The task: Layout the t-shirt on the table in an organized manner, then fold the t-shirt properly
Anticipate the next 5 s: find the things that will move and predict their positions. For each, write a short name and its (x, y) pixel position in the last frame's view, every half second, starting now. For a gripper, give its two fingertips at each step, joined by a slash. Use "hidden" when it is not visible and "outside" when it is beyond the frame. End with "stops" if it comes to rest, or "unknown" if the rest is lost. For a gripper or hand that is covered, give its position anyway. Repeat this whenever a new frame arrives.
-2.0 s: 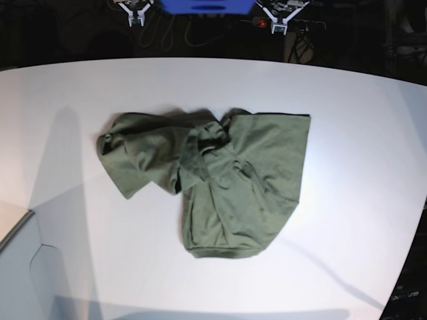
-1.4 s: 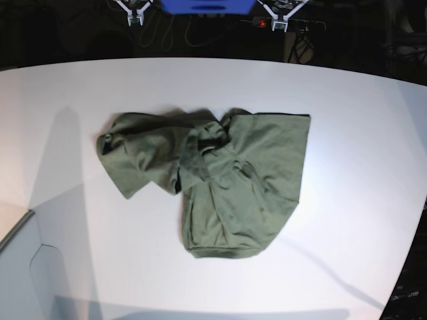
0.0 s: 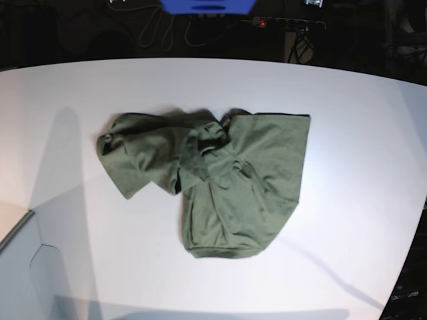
green t-shirt: (219, 172) (219, 172) (219, 172) (219, 172) (220, 171) (224, 168) (227, 166) (229, 165) (235, 162) (243, 152) (243, 144)
robot's left gripper: outside (335, 33)/(335, 33) (375, 111)/(352, 111) (338, 118)/(317, 122) (320, 119)/(299, 124) (305, 135)/(288, 138) (310, 122)/(309, 122) (311, 118)/(310, 118) (311, 118)/(310, 118) (347, 131)/(346, 131) (368, 131)/(367, 131)
robot's right gripper: outside (94, 12)/(93, 12) (89, 57)/(87, 57) (97, 74)/(76, 75) (104, 86)/(82, 90) (108, 101)/(85, 104) (159, 136)/(129, 144) (200, 164)/(169, 177) (196, 154)/(169, 164) (127, 187)/(126, 187) (143, 142)/(141, 142)

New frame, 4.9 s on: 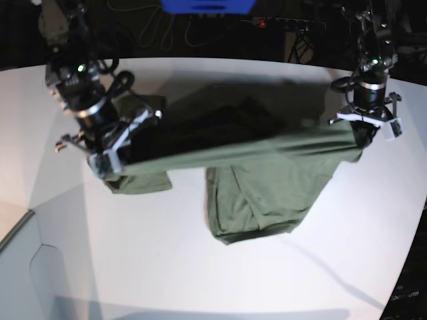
green t-shirt: (243, 145) (242, 141) (242, 136) (242, 137) (240, 138) (239, 156) (239, 174) (241, 178) (244, 175) stops
robot's left gripper: (366, 138)/(365, 139) (380, 126)/(379, 126) (378, 125)/(377, 126) (378, 125)/(378, 125) (374, 120)/(373, 121) (375, 121)/(374, 121) (362, 107)/(361, 107) (352, 98)/(346, 102) (376, 114)/(353, 131) (368, 122)/(347, 138) (361, 133)/(341, 149)
robot's right gripper: (127, 163)/(126, 163) (184, 96)/(183, 97) (167, 88)/(146, 102) (115, 168)/(87, 177) (124, 176)/(102, 183) (125, 186)/(124, 187) (78, 278)/(76, 278) (77, 277)/(65, 275) (84, 249)/(60, 248) (100, 182)/(75, 185) (144, 160)/(120, 167)

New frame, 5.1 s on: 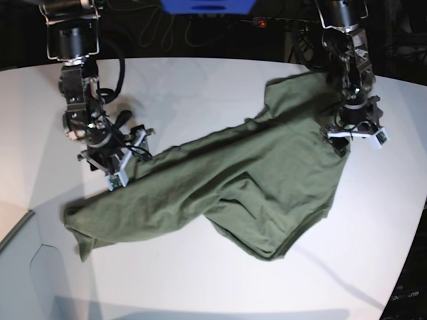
green t-shirt: (244, 175) (239, 172) (223, 165) (220, 165) (201, 159) (197, 155) (199, 147) (199, 144) stops
robot's left gripper: (361, 133)/(342, 149) (367, 134)/(347, 150) (349, 145)/(328, 158) (339, 150)/(338, 151) (346, 157)/(345, 158) (349, 147)/(348, 148) (362, 138)/(361, 138) (361, 112)/(360, 112) (371, 106)/(360, 111) (399, 166)/(380, 177) (341, 227)/(321, 232)
robot's right gripper: (147, 159)/(123, 166) (129, 156)/(127, 156) (112, 140)/(110, 141) (95, 126)/(93, 127) (82, 91)/(80, 92) (63, 86)/(61, 87) (59, 74)/(57, 74) (60, 68)/(58, 69) (60, 76)/(57, 77) (56, 109)/(31, 113) (61, 163)/(36, 166)

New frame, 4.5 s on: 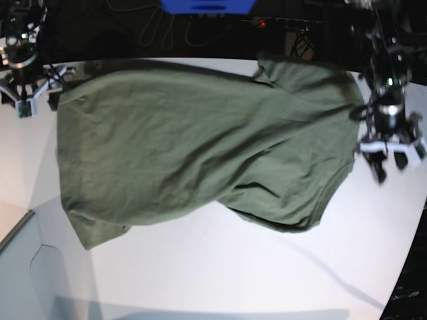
green t-shirt: (199, 142) (198, 141) (197, 140) (197, 139) (197, 139) (200, 137) (202, 131) (204, 128) stops
robot's left gripper: (399, 166)/(380, 177) (341, 227)/(321, 232) (328, 219)/(309, 225) (328, 203)/(309, 208) (320, 203)/(319, 204) (341, 188)/(340, 188) (365, 171)/(364, 172) (359, 160)/(357, 161) (376, 185)/(355, 201) (336, 236)/(304, 231) (311, 217)/(295, 189)
robot's right gripper: (56, 109)/(31, 113) (61, 163)/(36, 166) (66, 160)/(42, 163) (73, 163)/(49, 165) (78, 196)/(58, 194) (66, 183)/(65, 183) (50, 161)/(49, 161) (64, 153)/(63, 153) (68, 154)/(67, 154) (67, 157)/(66, 157) (66, 164)/(65, 164)

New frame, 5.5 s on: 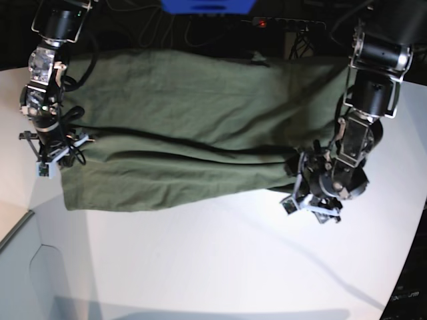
green t-shirt: (204, 127) (204, 127) (204, 127) (208, 131) (218, 138) (223, 133) (218, 131) (216, 131) stops
robot's left gripper: (309, 203)/(294, 176) (313, 205)/(297, 179) (308, 209)/(292, 183) (305, 210)/(305, 210) (352, 234)/(350, 234) (373, 201)/(371, 201) (373, 182)/(350, 182) (358, 169)/(333, 166) (334, 151)/(310, 148) (339, 148)/(315, 144) (351, 145)/(328, 141)
robot's right gripper: (67, 164)/(66, 164) (67, 164)/(66, 164) (67, 164)/(66, 164) (68, 164)/(67, 164) (73, 156)/(72, 156) (73, 156)/(72, 156) (72, 157)/(71, 156) (61, 183)/(60, 183) (68, 202)/(48, 199) (99, 201)/(98, 201) (98, 206)/(97, 206)

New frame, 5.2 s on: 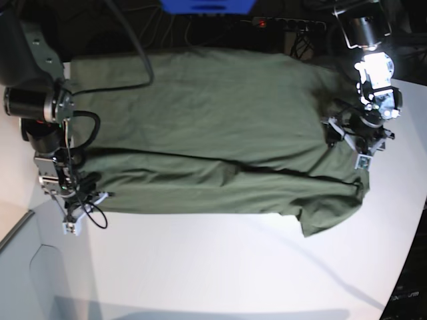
green t-shirt: (215, 135) (216, 133) (217, 133) (220, 137) (225, 143) (223, 154) (220, 159) (220, 159) (220, 159) (222, 160) (223, 161)
robot's left gripper: (358, 142)/(335, 138) (364, 150)/(340, 143) (336, 176)/(312, 167) (334, 185)/(312, 179) (335, 201)/(312, 200) (340, 227)/(317, 226) (347, 242)/(323, 241) (353, 228)/(329, 226) (356, 208)/(332, 206) (343, 173)/(320, 166) (335, 150)/(311, 144)
robot's right gripper: (88, 206)/(87, 205) (62, 215)/(62, 215) (61, 219)/(60, 219) (78, 207)/(77, 207) (112, 164)/(111, 164) (108, 197)/(107, 197) (90, 243)/(89, 243) (126, 214)/(125, 214) (178, 171)/(177, 172) (157, 120)/(156, 121) (148, 178)/(147, 179)

